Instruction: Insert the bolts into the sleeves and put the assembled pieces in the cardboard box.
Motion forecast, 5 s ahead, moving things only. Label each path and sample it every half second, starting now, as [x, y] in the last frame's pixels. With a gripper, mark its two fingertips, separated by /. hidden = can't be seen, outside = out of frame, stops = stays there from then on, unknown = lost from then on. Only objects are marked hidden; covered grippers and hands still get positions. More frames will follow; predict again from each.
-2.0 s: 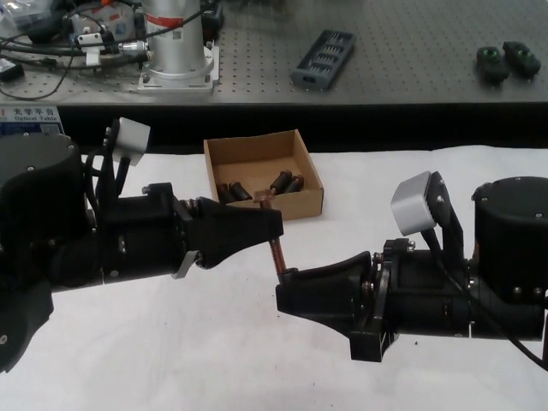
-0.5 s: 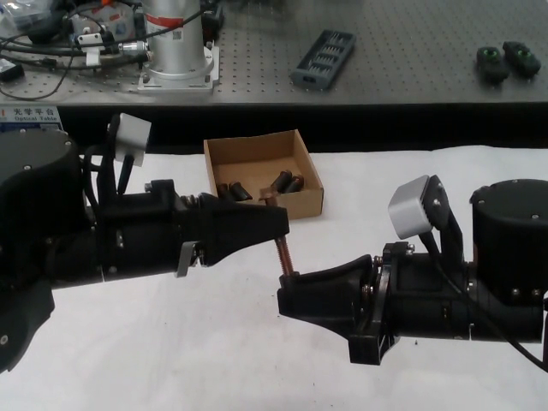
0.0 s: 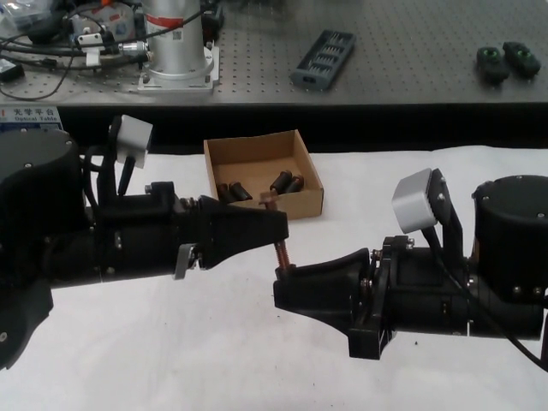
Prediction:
copper-colored bolt: [277, 235] [278, 242] [291, 294] [274, 221] [259, 160] [256, 149] [267, 155] [244, 181] stops
black sleeve: [289, 286] [287, 289] [288, 282] [272, 211] [257, 151] [254, 141] [266, 147] [240, 177] stops
robot's left gripper: [278, 231]/[281, 229] [283, 242]/[286, 243] [273, 240]/[293, 244] [232, 195]/[258, 195] [188, 223]/[212, 224] [202, 279]/[218, 289] [184, 297]/[201, 311] [178, 283]/[198, 304] [119, 209]/[147, 229] [96, 158]/[97, 158] outside/[1, 127]
robot's right gripper: [284, 287]/[289, 282] [282, 290]/[286, 285] [282, 287]/[287, 281] [303, 217]/[309, 215] [251, 154]/[257, 155] [257, 134]/[264, 136] [262, 132]/[281, 140] [261, 149]/[271, 151] [274, 138]/[276, 138] [325, 195]/[328, 193] [320, 125]/[323, 123]

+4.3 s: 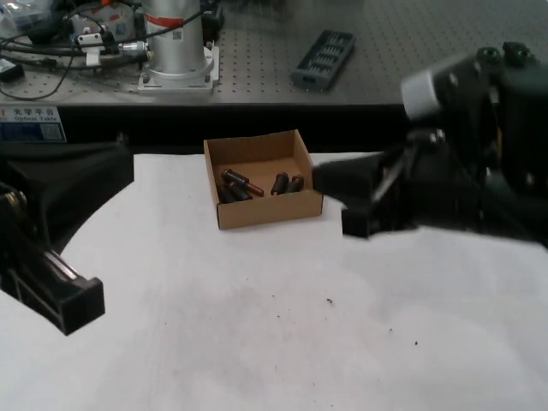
robot's left gripper: [110, 164]/[116, 167] [90, 161]/[91, 161] outside outside [21, 354]/[22, 354] stops
robot's right gripper: [322, 175]/[324, 173] [318, 147]/[321, 145] [367, 114]/[369, 110] [416, 220]/[419, 216] [437, 288]/[440, 286] [443, 264]/[446, 262] [445, 262]/[448, 260] stops

